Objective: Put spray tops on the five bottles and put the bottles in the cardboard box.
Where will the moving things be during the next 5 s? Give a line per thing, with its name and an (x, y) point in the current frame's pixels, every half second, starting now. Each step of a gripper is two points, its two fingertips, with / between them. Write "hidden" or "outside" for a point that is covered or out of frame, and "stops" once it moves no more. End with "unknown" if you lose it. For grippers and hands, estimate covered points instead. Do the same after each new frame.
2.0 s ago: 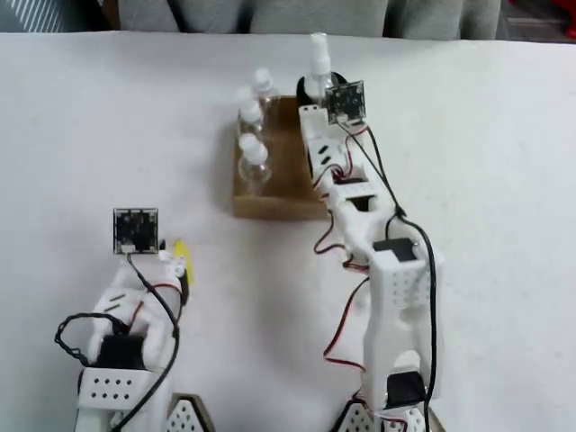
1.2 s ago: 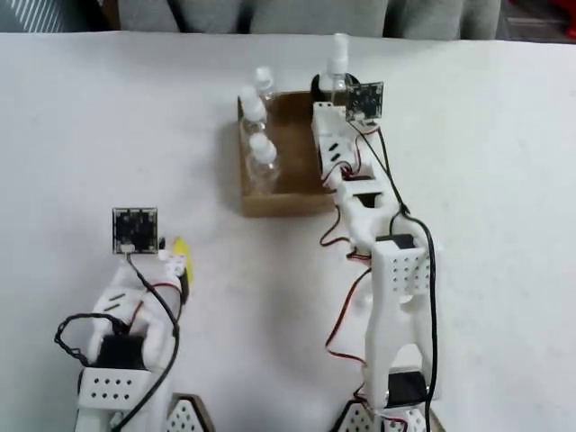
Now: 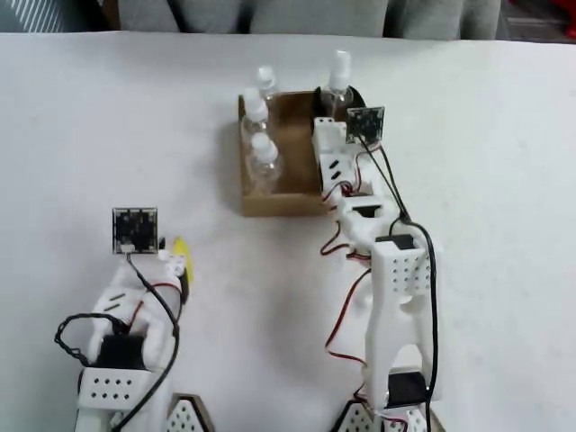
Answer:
right gripper: (319, 87)/(351, 86) (319, 87)/(351, 86) (319, 89)/(355, 87) (319, 92)/(359, 89) (315, 97)/(370, 94) (321, 89)/(380, 89) (326, 74)/(387, 77) (338, 65)/(403, 72) (395, 108)/(430, 113) (432, 183)/(444, 183) (409, 274)/(418, 266)

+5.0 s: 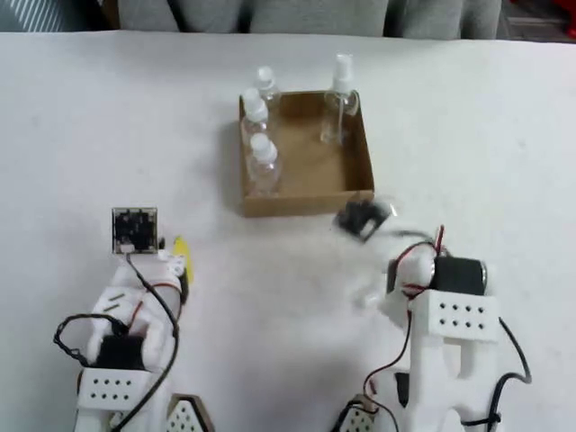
white spray top with tube: (380, 292) (380, 292) (370, 295) (364, 276) hidden hidden hidden (290, 271) stops
left gripper: (164, 238)/(178, 237) (164, 238)/(178, 237) (164, 238)/(178, 237) (164, 238)/(178, 237) (164, 238)/(178, 237) (164, 238)/(178, 237) (199, 235)/(215, 237) (245, 241)/(262, 242) (269, 247)/(291, 247) (277, 249)/(308, 248) (278, 249)/(312, 247)
right gripper: (409, 274)/(418, 266) (392, 292)/(390, 268) (377, 307)/(372, 263) (368, 284)/(368, 257) (327, 265)/(338, 252) (284, 258)/(305, 252) (355, 261)/(373, 258) (405, 266)/(422, 267) (411, 269)/(428, 271) stops

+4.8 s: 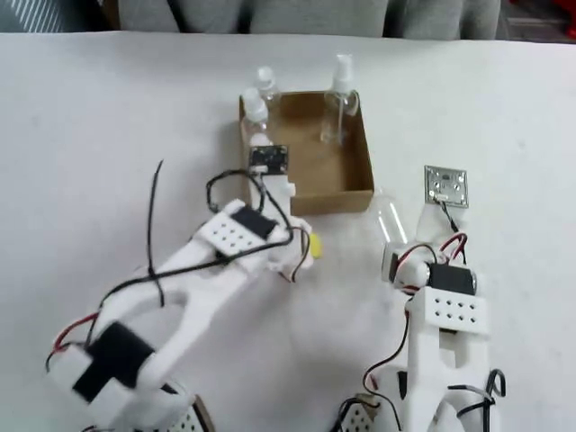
left gripper: (279, 249)/(318, 247) (276, 247)/(304, 247) (279, 249)/(301, 249) (279, 250)/(299, 250) (277, 250)/(296, 250) (279, 249)/(305, 246) (282, 248)/(309, 246) (285, 247)/(314, 246) (288, 246)/(318, 246) (292, 247)/(319, 247) (283, 244)/(307, 245)

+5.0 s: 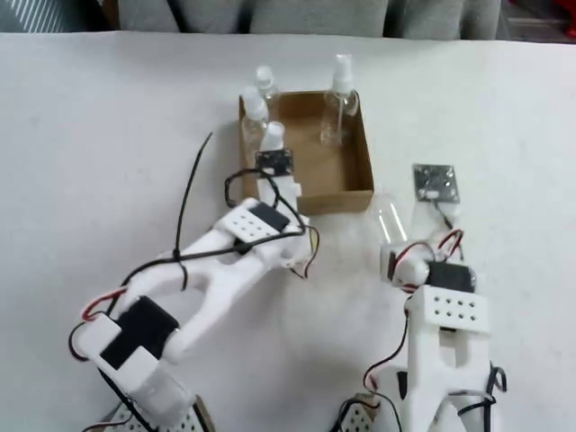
white spray top with tube: (289, 263) (253, 238) (240, 223) stops
left gripper: (283, 244)/(307, 245) (248, 231)/(266, 231) (233, 220)/(254, 219) stops
right gripper: (409, 266)/(426, 266) (410, 209)/(429, 208) (389, 221)/(420, 221) (420, 248)/(455, 256) (468, 273)/(501, 287) (485, 280)/(517, 297) (498, 286)/(529, 304) (494, 284)/(526, 301) (490, 283)/(523, 297) (486, 281)/(520, 293) (484, 279)/(519, 290)

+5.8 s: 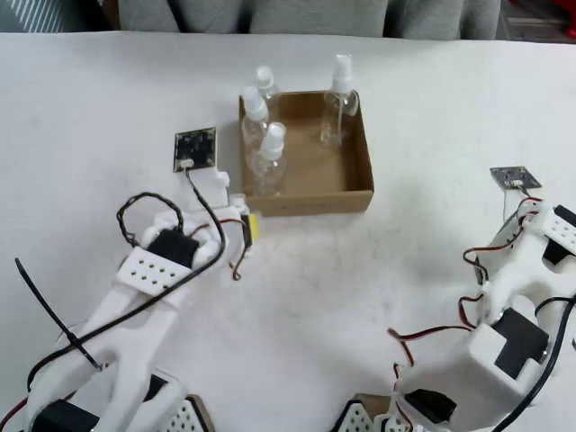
right gripper: (481, 277)/(517, 284) (483, 273)/(519, 278) (484, 273)/(519, 274) (479, 281)/(516, 275) (474, 287)/(512, 278) (473, 288)/(510, 276) (471, 288)/(508, 275) (473, 289)/(510, 273) (472, 298)/(506, 274) (478, 300)/(511, 276) (478, 301)/(510, 277)

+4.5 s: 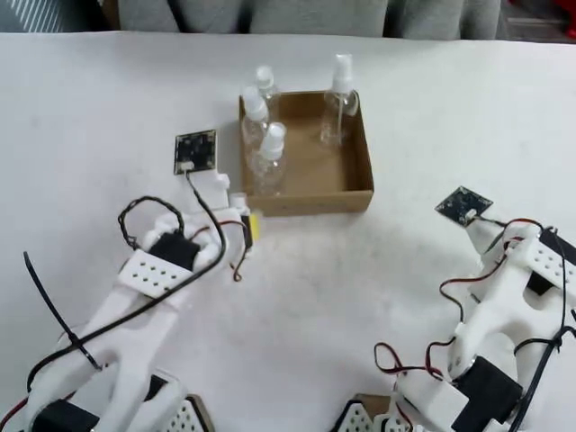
clear uncapped bottle: hidden hidden hidden hidden hidden (433, 216) (417, 190) (353, 210) (314, 223) (315, 226) (315, 230)
white spray top with tube: (240, 221) (240, 221) (240, 221) (240, 221) (240, 221) (237, 217) (228, 188) (183, 103) (179, 61) (235, 84) (291, 108)
left gripper: (233, 220)/(254, 219) (233, 220)/(254, 219) (233, 220)/(254, 219) (233, 220)/(254, 219) (232, 220)/(253, 218) (229, 213)/(250, 211) (214, 183)/(238, 180) (153, 88)/(191, 84) (142, 41)/(187, 39) (207, 64)/(247, 68) (272, 87)/(306, 97)
right gripper: (478, 300)/(511, 276) (478, 301)/(510, 277) (476, 301)/(509, 277) (476, 288)/(509, 271) (473, 246)/(509, 246) (419, 199)/(459, 205) (390, 180)/(440, 178) (325, 208)/(371, 190) (286, 225)/(329, 198) (285, 229)/(327, 202) (285, 232)/(326, 205)

